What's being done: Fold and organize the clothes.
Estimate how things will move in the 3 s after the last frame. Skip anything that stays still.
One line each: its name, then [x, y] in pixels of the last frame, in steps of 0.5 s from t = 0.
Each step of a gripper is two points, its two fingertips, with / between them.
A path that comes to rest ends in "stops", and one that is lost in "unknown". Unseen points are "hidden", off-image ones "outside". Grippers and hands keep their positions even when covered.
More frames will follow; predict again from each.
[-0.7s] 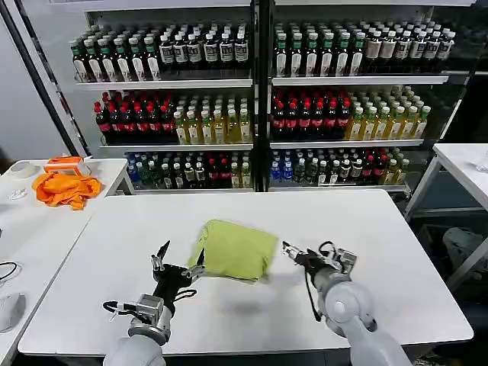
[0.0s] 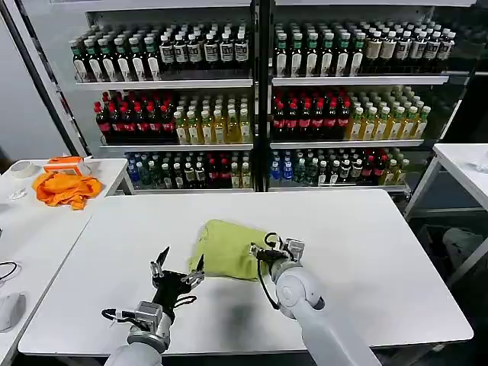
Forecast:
folded green shirt: [233, 250] [231, 249] [247, 246] [267, 242] [272, 241] stops
robot's left gripper: [174, 251]/[203, 257] [173, 253]/[201, 258] [176, 255]/[204, 260] [183, 253]/[210, 258] [186, 249]/[214, 255] [181, 248]/[210, 252] [179, 252]/[209, 253]
robot's right gripper: [260, 246]/[260, 246] [262, 245]/[262, 245] [274, 239]/[274, 239] [293, 225]/[316, 223] [319, 222]/[345, 219] [341, 242]/[371, 240] [343, 257]/[375, 254]

